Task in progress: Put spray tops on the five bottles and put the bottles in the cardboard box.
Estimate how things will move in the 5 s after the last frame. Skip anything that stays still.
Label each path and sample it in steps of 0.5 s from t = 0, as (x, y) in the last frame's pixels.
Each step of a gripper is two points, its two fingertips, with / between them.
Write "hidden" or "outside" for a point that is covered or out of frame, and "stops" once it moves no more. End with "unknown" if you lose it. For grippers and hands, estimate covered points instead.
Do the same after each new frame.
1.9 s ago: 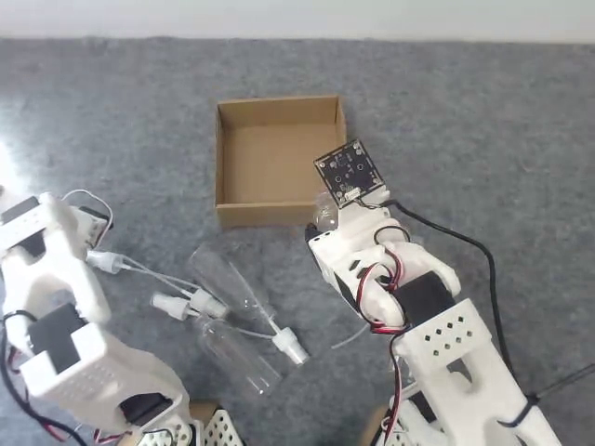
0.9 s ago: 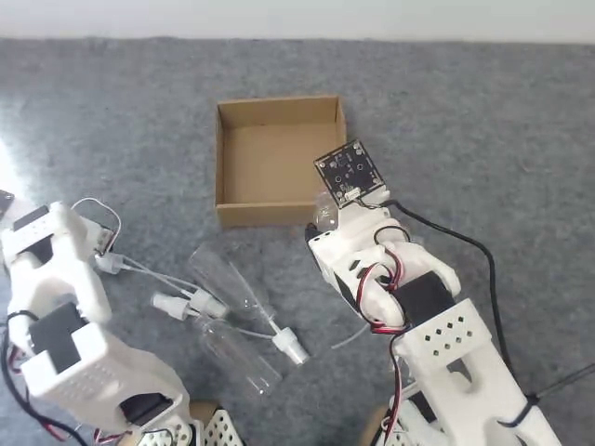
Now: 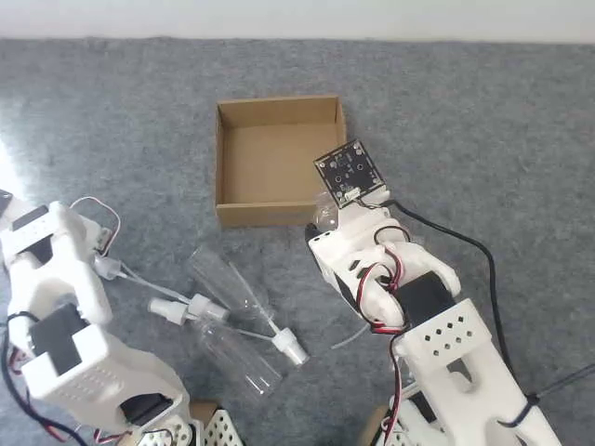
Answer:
white spray top: (113, 269) (101, 256) (81, 240) (54, 220) (37, 205) (35, 202) (44, 193) (63, 175) (91, 163) (109, 166) (126, 163)
left gripper: (87, 270)/(97, 256) (76, 255)/(85, 240) (57, 238)/(66, 223) (31, 216)/(41, 200) (15, 197)/(25, 180) (10, 193)/(20, 175) (17, 185)/(27, 168) (38, 166)/(48, 149) (69, 146)/(87, 131) (88, 153)/(111, 140) (107, 153)/(131, 141)

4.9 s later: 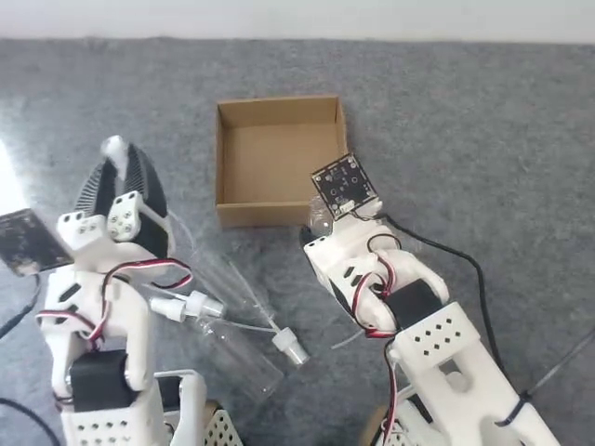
white spray top: (125, 165) (129, 154) (119, 135) (121, 131) (130, 130) (139, 134) (149, 138) (161, 141) (170, 145) (192, 154) (213, 163)
clear plastic bottle: (331, 229) (328, 225) (324, 224) (312, 225) (289, 244) (287, 245) (284, 247) (282, 248) (282, 248) (286, 245) (288, 242)
left gripper: (107, 155)/(130, 143) (110, 144)/(136, 131) (86, 128)/(110, 111) (88, 126)/(110, 106) (98, 125)/(119, 106) (108, 128)/(129, 110) (119, 131)/(139, 113) (132, 134)/(154, 117) (141, 138)/(163, 121) (165, 142)/(189, 129) (188, 148)/(213, 138)
right gripper: (304, 225)/(343, 204) (300, 217)/(339, 198) (296, 216)/(335, 196) (283, 212)/(322, 192) (259, 237)/(296, 207) (254, 239)/(290, 208) (249, 242)/(285, 209) (248, 243)/(282, 210) (247, 243)/(281, 210) (252, 240)/(285, 207) (255, 238)/(288, 205)

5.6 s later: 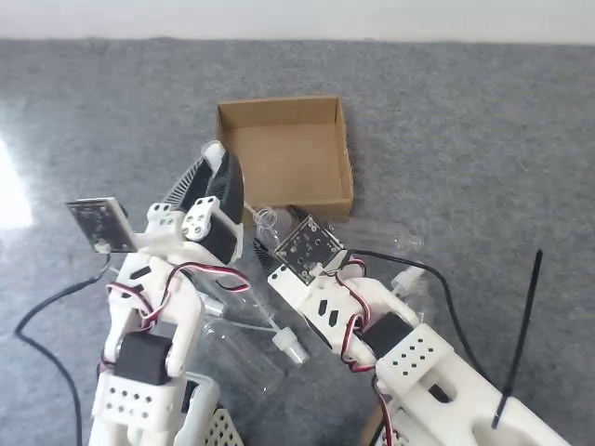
white spray top: (229, 172) (245, 178) (256, 188) (265, 197) (271, 202) (271, 202) (268, 206) (265, 211) (267, 217) stops
clear plastic bottle: (288, 242) (291, 241) (295, 241) (300, 242) (302, 244) (301, 244) (298, 248) (295, 252) (295, 256) stops
left gripper: (205, 155)/(228, 150) (222, 161)/(248, 158) (232, 172)/(261, 170) (242, 182)/(277, 184) (231, 182)/(274, 186) (188, 166)/(234, 167) (173, 165)/(216, 161) (173, 168)/(212, 159) (203, 168)/(243, 165) (212, 170)/(252, 168) (187, 169)/(228, 163)
right gripper: (255, 238)/(288, 205) (256, 238)/(291, 207) (260, 237)/(295, 206) (263, 235)/(298, 204) (264, 233)/(299, 203) (263, 232)/(299, 203) (261, 237)/(297, 207) (258, 242)/(294, 212) (257, 245)/(292, 215) stops

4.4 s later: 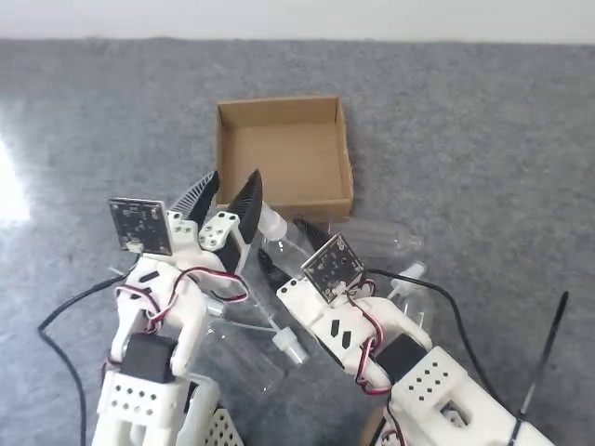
white spray top: (269, 221) (265, 218) (264, 218) (270, 216) (286, 222) (289, 229) (290, 235) (289, 233) (290, 231) (294, 228) (306, 222)
clear plastic bottle: (295, 259) (294, 257) (294, 257) (294, 256) (296, 257) (296, 258) (295, 259) (295, 256) (295, 254) (298, 251) (309, 246)
left gripper: (217, 170)/(258, 169) (192, 169)/(232, 164) (170, 169)/(209, 158) (206, 180)/(245, 174) (232, 185)/(272, 185) (237, 186)/(277, 187) (239, 189)/(280, 192) (209, 191)/(248, 188) (149, 193)/(187, 182) (128, 206)/(164, 192) (128, 212)/(164, 199)
right gripper: (258, 248)/(294, 218) (256, 247)/(291, 216) (256, 247)/(291, 216) (257, 245)/(292, 216) (259, 248)/(295, 218) (260, 249)/(297, 219) (260, 250)/(297, 219) (259, 247)/(298, 218) (260, 243)/(299, 215) (265, 239)/(305, 214) (278, 236)/(319, 211)

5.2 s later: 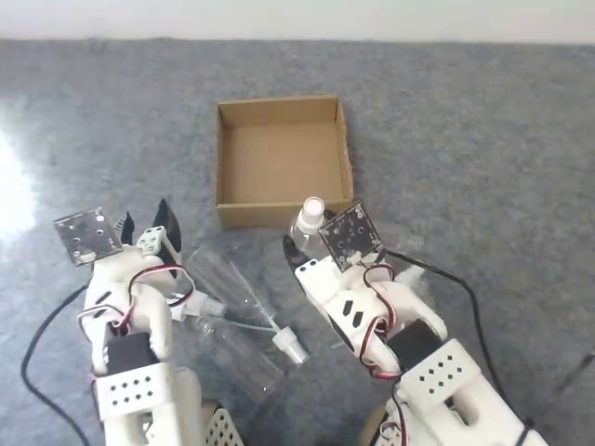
white spray top: (312, 218) (320, 203) (327, 184) (300, 141) (268, 103) (248, 85) (237, 86) (233, 93) (230, 91) (228, 88) (227, 85)
clear plastic bottle: (315, 243) (322, 232) (327, 216) (302, 176) (274, 140) (255, 121) (245, 119) (242, 125) stops
right gripper: (285, 234)/(325, 210) (291, 220)/(334, 197) (294, 202)/(343, 178) (272, 166)/(318, 143) (248, 135)/(290, 114) (231, 119)/(270, 99) (223, 118)/(260, 97) (219, 120)/(256, 98) (214, 114)/(253, 96) (212, 110)/(252, 94) (211, 109)/(252, 93)

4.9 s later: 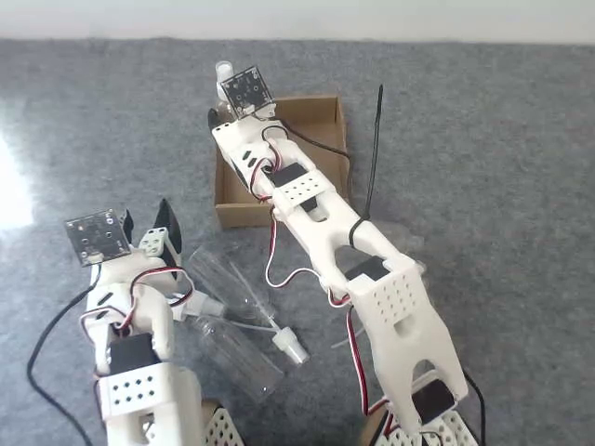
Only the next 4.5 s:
left gripper: (127, 209)/(165, 198) (126, 209)/(163, 198) (125, 208)/(163, 197) (125, 207)/(163, 196) (125, 207)/(163, 196) (126, 208)/(163, 197) (126, 209)/(164, 198) (125, 210)/(162, 199) (123, 211)/(159, 199) (114, 214)/(150, 201)
right gripper: (211, 109)/(252, 93) (211, 109)/(252, 93) (211, 109)/(253, 93) (214, 107)/(262, 92) (218, 105)/(271, 90) (223, 117)/(275, 100) (227, 129)/(279, 110) (231, 142)/(281, 121) (235, 155)/(283, 134) (246, 171)/(294, 149)

